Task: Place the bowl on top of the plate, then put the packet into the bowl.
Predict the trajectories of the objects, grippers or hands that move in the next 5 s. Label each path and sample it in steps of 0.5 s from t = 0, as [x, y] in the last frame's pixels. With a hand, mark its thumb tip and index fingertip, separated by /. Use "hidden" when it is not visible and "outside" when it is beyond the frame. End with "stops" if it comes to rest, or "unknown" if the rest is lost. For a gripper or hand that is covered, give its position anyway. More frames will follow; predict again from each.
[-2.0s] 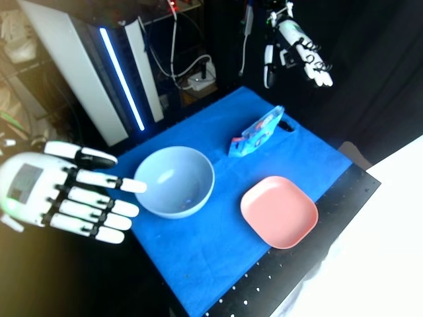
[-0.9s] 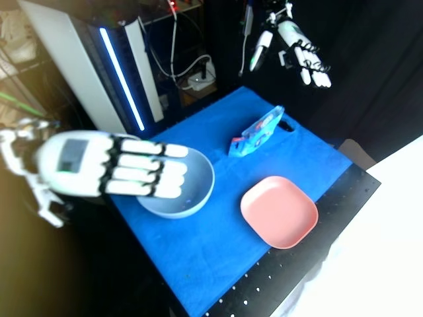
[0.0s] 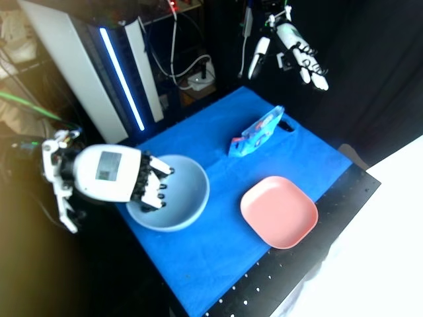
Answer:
light blue bowl: [168, 193] [171, 199] [170, 207] [170, 214] [172, 220] [184, 220] [197, 220] [220, 216] [252, 206] [276, 198] [285, 193]
left robot hand: [153, 173]/[169, 173] [157, 177]/[173, 176] [171, 173]/[189, 172] [184, 169]/[204, 168] [196, 166]/[219, 165] [207, 164]/[228, 164] [218, 162]/[237, 163] [243, 155]/[261, 158] [277, 146]/[296, 149] [305, 139]/[322, 142] [317, 137]/[334, 141]
right robot hand: [250, 79]/[307, 83] [249, 79]/[306, 84] [249, 79]/[306, 84] [249, 79]/[306, 85] [249, 79]/[307, 85] [249, 80]/[307, 86] [249, 81]/[307, 86] [250, 82]/[307, 87] [251, 83]/[308, 87] [250, 85]/[309, 90] [248, 87]/[306, 94]

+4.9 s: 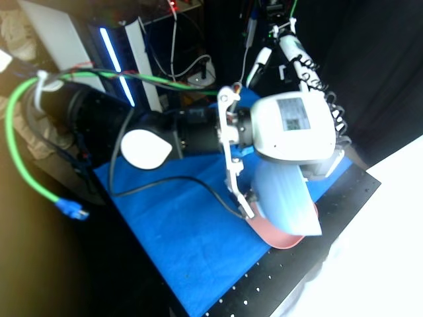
light blue bowl: [285, 193] [288, 196] [281, 206] stops
blue plastic packet: [257, 133] [257, 133] [257, 133] [257, 133] [257, 133] [257, 133] [257, 133] [256, 131] [264, 125] [275, 132] [284, 148]
left robot hand: [317, 136]/[334, 140] [317, 139]/[334, 143] [288, 173]/[303, 177] [282, 142]/[337, 155] [241, 122]/[307, 137] [180, 129]/[228, 148] [152, 140]/[189, 161] [149, 143]/[184, 164] [149, 146]/[183, 168] [149, 150]/[182, 173] [149, 155]/[182, 178]
right robot hand: [248, 87]/[306, 94] [248, 87]/[306, 94] [245, 87]/[303, 97] [245, 86]/[304, 97] [246, 87]/[306, 95] [249, 89]/[311, 96] [242, 101]/[299, 117] [244, 116]/[269, 133] [260, 111]/[266, 130] [272, 115]/[280, 138] [280, 131]/[291, 157]

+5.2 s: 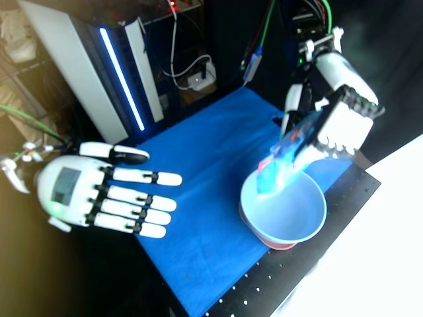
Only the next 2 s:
blue plastic packet: [288, 155] [294, 181] [298, 207] [294, 206] [294, 206]
left robot hand: [149, 157]/[182, 180] [150, 156]/[183, 183] [150, 155]/[182, 183] [140, 152]/[167, 180] [107, 160]/[117, 195]
right robot hand: [283, 137]/[295, 165] [282, 140]/[324, 167] [274, 129]/[355, 152] [263, 93]/[333, 100] [249, 83]/[309, 87]

